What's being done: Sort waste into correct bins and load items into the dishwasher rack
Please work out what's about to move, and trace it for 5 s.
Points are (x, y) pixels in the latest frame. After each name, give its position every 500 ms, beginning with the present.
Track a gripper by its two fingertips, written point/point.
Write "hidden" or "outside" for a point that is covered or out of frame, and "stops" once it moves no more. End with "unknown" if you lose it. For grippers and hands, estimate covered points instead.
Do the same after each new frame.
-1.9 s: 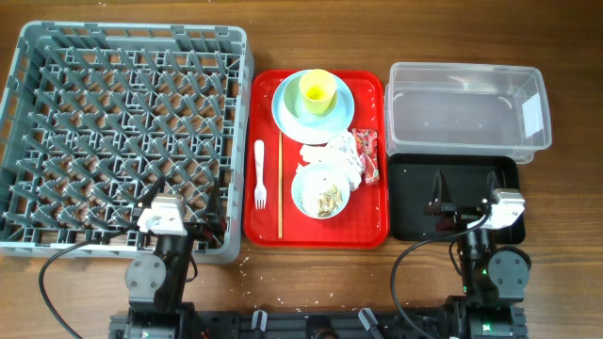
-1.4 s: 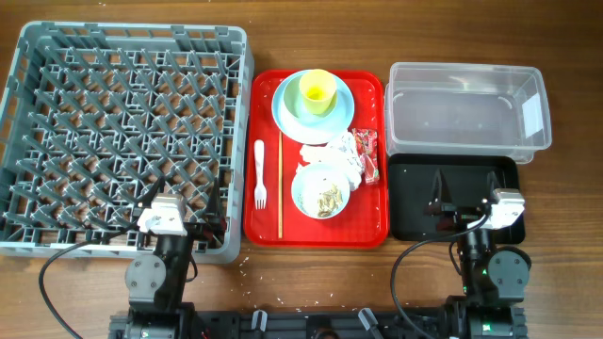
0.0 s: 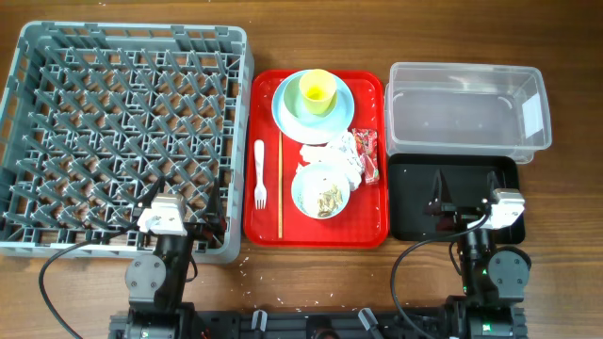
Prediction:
robot's left gripper: (162, 178)/(213, 181) (162, 178)/(213, 181) (174, 173)/(225, 183) (161, 155)/(219, 173) (214, 134)/(250, 139) (248, 153)/(249, 153) (269, 161)/(280, 160) (278, 154)/(283, 153) (274, 160)/(284, 159) (272, 165)/(280, 165) (276, 169)/(284, 169)

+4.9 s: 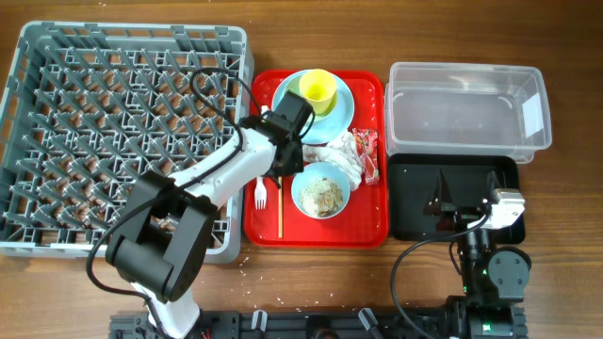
wooden chopstick: (280, 185) (282, 184) (251, 139) (220, 131) hidden (229, 131) stops
robot's left gripper: (276, 167)/(284, 166) (280, 168)/(280, 168) (252, 112)/(252, 112) (216, 106)/(218, 106) (218, 118)/(232, 117) (282, 156)/(294, 155) (255, 170)/(269, 167) (254, 180)/(264, 178) (268, 178)/(268, 178) (262, 147)/(263, 146) (210, 128)/(210, 128)

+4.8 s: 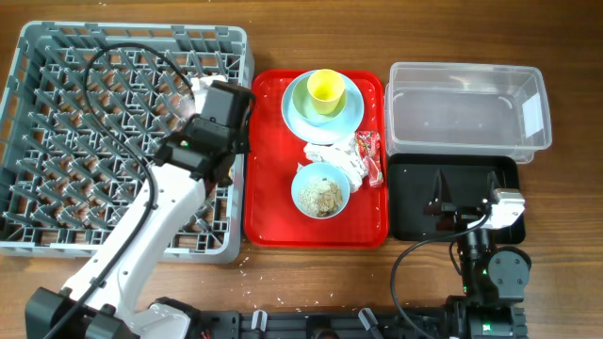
white plastic fork: hidden (283, 173) (283, 173) (283, 173) (282, 172) (282, 170) (280, 167) (244, 135) (223, 119) (227, 132) (230, 141)
robot's left gripper: (217, 126)/(217, 126) (210, 128)/(227, 126) (276, 150)/(287, 152) (266, 182)/(276, 183) (266, 187)/(275, 188) (268, 189)/(274, 190) (268, 187)/(268, 187) (242, 155)/(242, 155) (216, 148)/(216, 148) (198, 147)/(221, 146) (179, 131)/(232, 121)

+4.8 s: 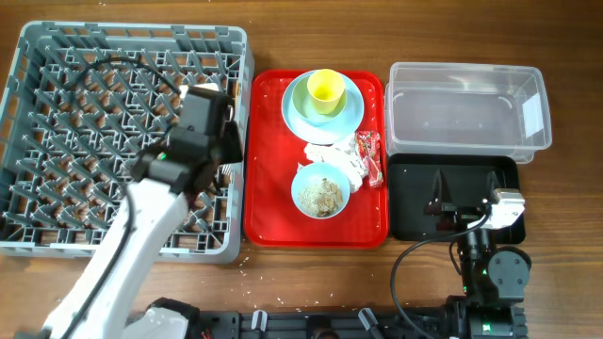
robot's left gripper: (206, 137)/(231, 133) (166, 136)/(222, 125) (160, 141)/(216, 132) (86, 168)/(149, 167) (171, 81)/(232, 88) (178, 135)/(234, 144) stops
robot's right gripper: (440, 170)/(489, 173) (440, 170)/(488, 173) (440, 170)/(488, 173) (440, 170)/(488, 173) (439, 170)/(488, 173) (439, 170)/(488, 173) (430, 172)/(465, 173) (428, 154)/(472, 157) (319, 190)/(339, 183) (289, 197)/(305, 190) (293, 202)/(299, 200)

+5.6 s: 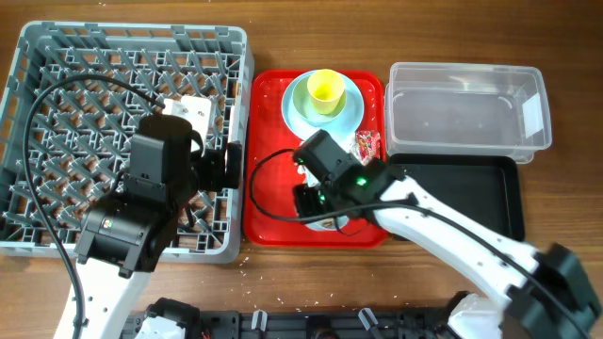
light blue bowl: (325, 202) (441, 186) (443, 176) (437, 173) (434, 170) (443, 168) (453, 166) (449, 162) stops
food scraps: (327, 211) (443, 194) (449, 189) (444, 194) stops
robot's right gripper: (300, 206)/(301, 206) (421, 172)/(422, 172) (437, 166)/(437, 166) (439, 166)/(439, 166) (436, 164)/(436, 164) (453, 159)/(453, 159) (459, 158)/(459, 159) stops

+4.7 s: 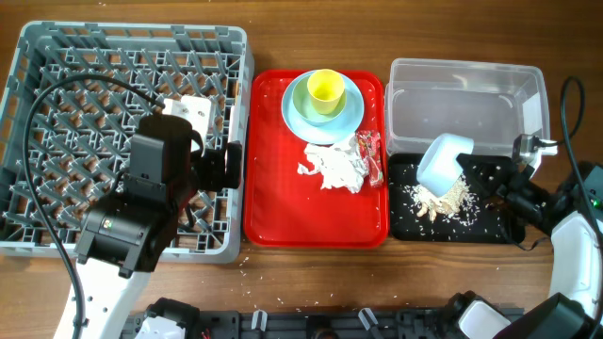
light blue bowl: (444, 163) (448, 160) (450, 174) (446, 168) (442, 163) (388, 186) (303, 198) (285, 202) stops
robot's right gripper: (458, 157)/(458, 157) (461, 153)/(461, 153) (457, 167)/(457, 167) (501, 176)/(501, 176) (468, 152)/(468, 152) (387, 185)/(387, 185) (281, 206)/(282, 206) (278, 180)/(307, 167) (317, 157)/(351, 150) (322, 163)/(332, 161) (402, 94)/(403, 94)

